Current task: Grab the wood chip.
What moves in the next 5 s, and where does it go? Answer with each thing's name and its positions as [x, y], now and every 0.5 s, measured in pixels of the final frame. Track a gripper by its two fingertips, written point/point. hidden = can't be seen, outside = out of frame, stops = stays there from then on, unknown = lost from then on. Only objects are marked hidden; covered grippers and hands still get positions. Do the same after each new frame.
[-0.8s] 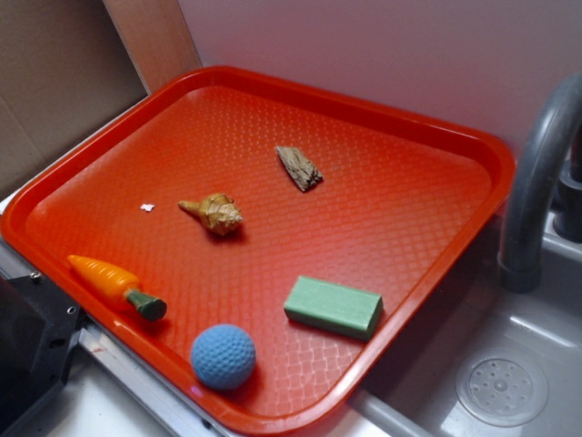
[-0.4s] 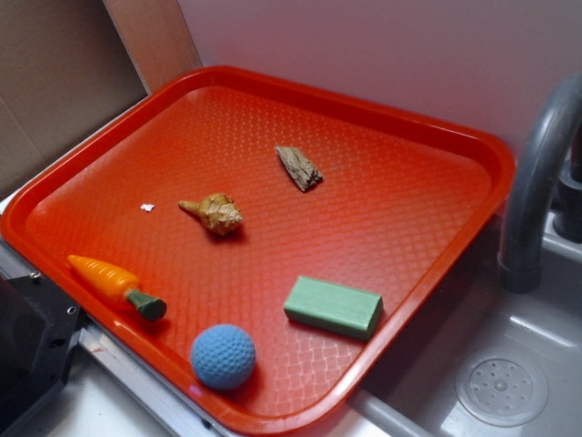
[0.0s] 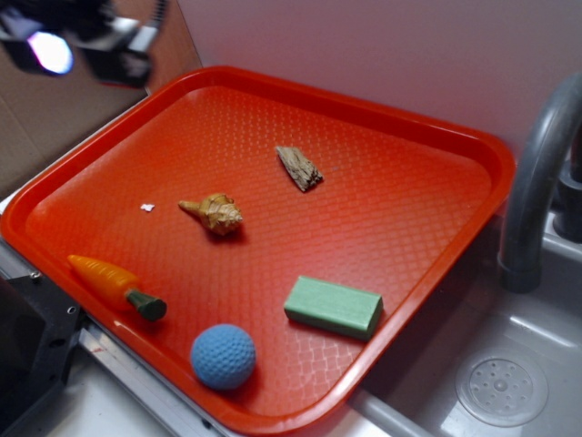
brown wood chip: [299, 168] [299, 168] [299, 168] [299, 168] [309, 166] [317, 165] [308, 174] [303, 178] [304, 178] [306, 177] [310, 175]
robot's right gripper: [76, 58]/[140, 64] [189, 115]/[254, 107] [191, 115]/[255, 107] [221, 134]/[286, 128] [281, 156]/[343, 142] [292, 160]/[354, 145] [256, 152]/[319, 139] [265, 159]/[327, 140] [297, 166]/[360, 150] [300, 173]/[363, 161] [310, 172]/[345, 166]

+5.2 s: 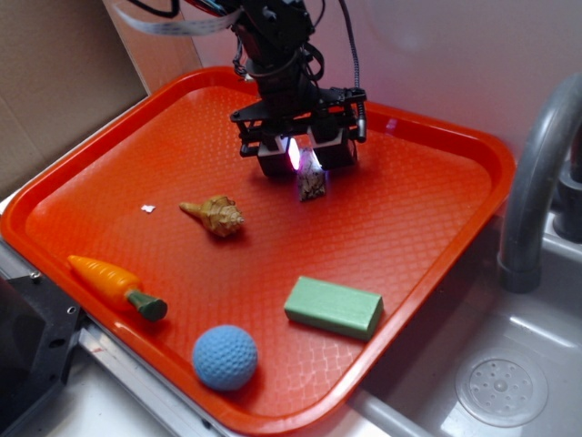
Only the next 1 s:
brown wood chip: [311, 174] [311, 173] [257, 200]
robot's right gripper: [312, 173]/[346, 167] [314, 173]/[345, 167] [280, 165]/[311, 162]

